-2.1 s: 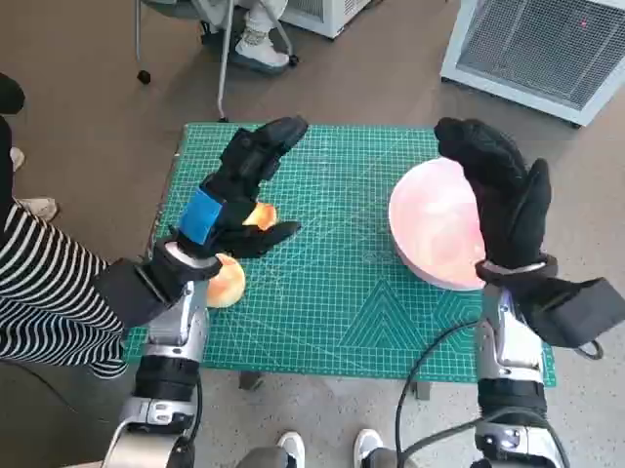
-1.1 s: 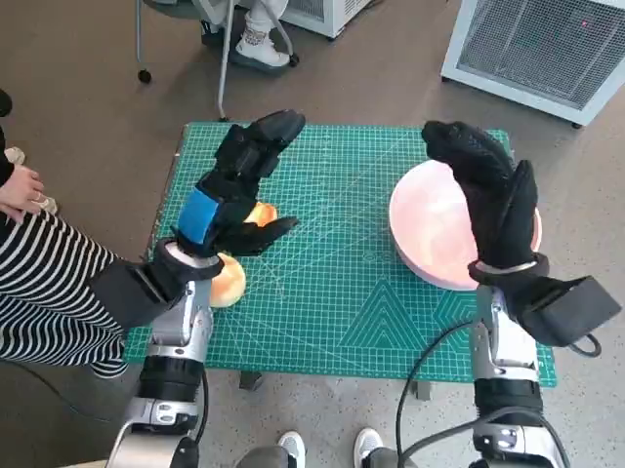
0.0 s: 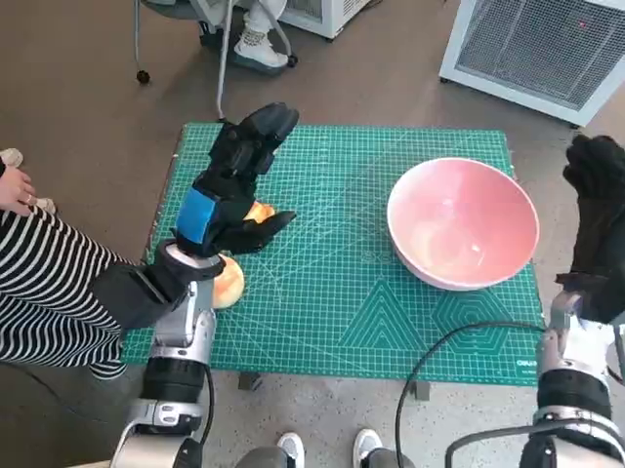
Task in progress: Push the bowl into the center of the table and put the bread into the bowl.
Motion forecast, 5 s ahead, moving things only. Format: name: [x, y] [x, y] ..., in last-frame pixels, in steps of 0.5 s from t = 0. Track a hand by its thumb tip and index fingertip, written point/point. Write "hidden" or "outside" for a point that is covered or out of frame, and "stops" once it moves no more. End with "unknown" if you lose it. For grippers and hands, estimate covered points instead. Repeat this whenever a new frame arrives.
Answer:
pink bowl: [464, 224] [464, 224] [451, 225] [430, 225] [396, 227] [360, 231] [347, 231] stops
left robot hand: [293, 214]/[295, 113] [292, 213]/[293, 113] [290, 214]/[292, 113] [289, 215]/[291, 113] [276, 220]/[272, 116] [272, 220]/[265, 119] [274, 222]/[264, 120] [283, 221]/[275, 117] [295, 218]/[290, 110] [303, 213]/[306, 99] [292, 213]/[296, 97]
right robot hand: [623, 180]/[598, 138] [623, 194]/[595, 166] [603, 193]/[562, 176] [565, 186]/[520, 175] [537, 174]/[488, 162] [505, 154]/[454, 142] [490, 149]/[440, 138] [495, 144]/[435, 127] [507, 142]/[429, 113] [498, 177]/[410, 127] [495, 187]/[405, 131]

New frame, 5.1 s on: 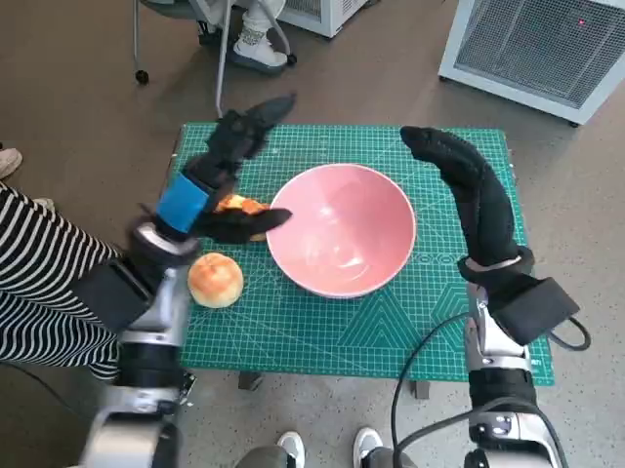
long ridged bread: [240, 214] [240, 214] [240, 214] [240, 214] [240, 214] [240, 214] [238, 216] [234, 218] [229, 221] [221, 160] [295, 154]
left robot hand: [289, 214]/[293, 97] [235, 194]/[243, 90] [207, 204]/[227, 110] [210, 218]/[234, 139] [218, 225]/[243, 158] [227, 233]/[252, 176] [231, 237]/[255, 189] [228, 239]/[249, 195] [225, 240]/[244, 200] [209, 177]/[232, 135] [274, 168]/[312, 125]
right robot hand: [495, 187]/[404, 131] [495, 182]/[407, 131] [497, 171]/[412, 129] [503, 168]/[417, 128] [505, 169]/[420, 130] [507, 170]/[423, 132] [509, 171]/[425, 133] [509, 173]/[427, 135] stops

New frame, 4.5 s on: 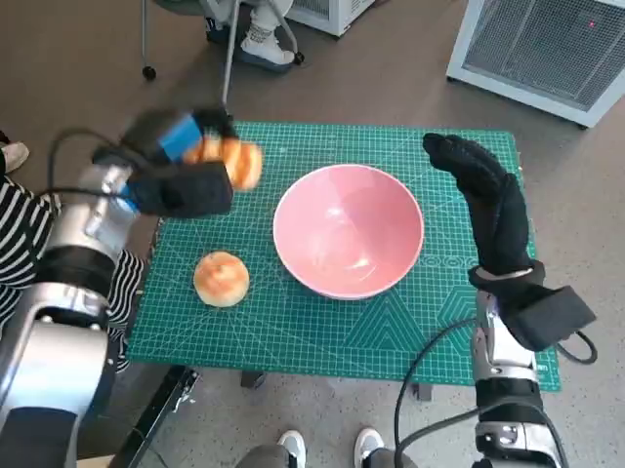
long ridged bread: [221, 160] [295, 154] [347, 191] [359, 227] [337, 244] [339, 243] [349, 237] stops
left robot hand: [209, 177]/[232, 135] [274, 168]/[312, 125] [323, 202]/[368, 167] [334, 235]/[383, 206] [324, 241]/[383, 195] [288, 236]/[347, 165] [255, 246]/[311, 169] [237, 270]/[291, 198] [218, 294]/[272, 226] [213, 306]/[264, 248] [216, 302]/[264, 258]
right robot hand: [511, 175]/[428, 137] [511, 177]/[427, 139] [511, 181]/[427, 143] [514, 184]/[430, 146] [519, 186]/[434, 146] [522, 186]/[436, 145] [524, 187]/[437, 146] [524, 189]/[438, 148] [524, 191]/[438, 149] [527, 193]/[441, 152] [530, 193]/[444, 153]

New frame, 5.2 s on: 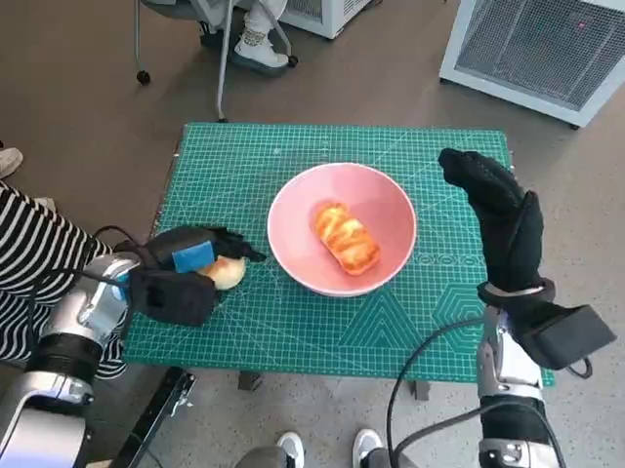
round bread bun: [219, 269] [207, 263] [227, 210] [305, 198] [342, 221] [336, 223] [326, 223] [324, 242] [325, 257] stops
left robot hand: [217, 295]/[264, 257] [209, 288]/[243, 261] [233, 237]/[268, 206] [309, 225]/[348, 199] [341, 248]/[379, 225] [332, 254]/[387, 211] [320, 256]/[383, 192] [310, 252]/[370, 172] [303, 248]/[356, 158] [315, 219]/[336, 107] [317, 198]/[326, 79]
right robot hand: [531, 193]/[444, 152] [532, 193]/[445, 152] [528, 193]/[443, 155] [525, 192]/[440, 154] [533, 195]/[446, 154] [542, 195]/[452, 153] [542, 194]/[451, 152] [543, 190]/[450, 149] [543, 187]/[450, 145] [550, 175]/[450, 132] [560, 153]/[451, 107]

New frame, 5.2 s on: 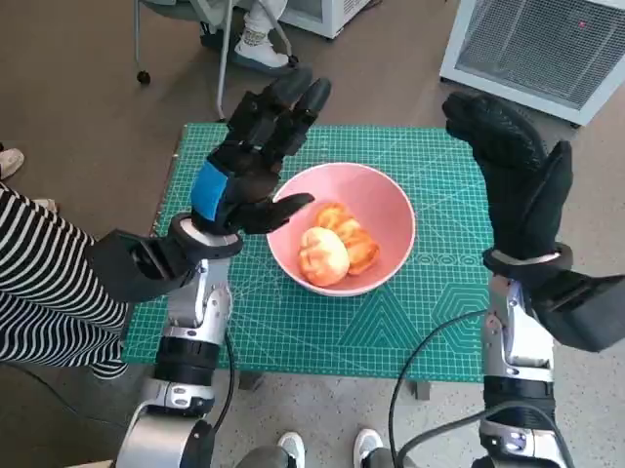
left robot hand: [312, 197]/[326, 83] [300, 190]/[313, 72] [306, 197]/[313, 82] [302, 191]/[304, 77] [301, 190]/[305, 78] [297, 193]/[303, 79] [295, 196]/[302, 81] [294, 199]/[302, 84] [295, 201]/[300, 86] [296, 203]/[301, 88] [298, 207]/[303, 91]
right robot hand: [563, 143]/[450, 97] [562, 136]/[448, 87] [555, 133]/[444, 86] [556, 131]/[446, 85] [555, 130]/[445, 85] [555, 132]/[446, 87] [556, 135]/[447, 89] [555, 137]/[447, 92] [553, 138]/[445, 94] stops

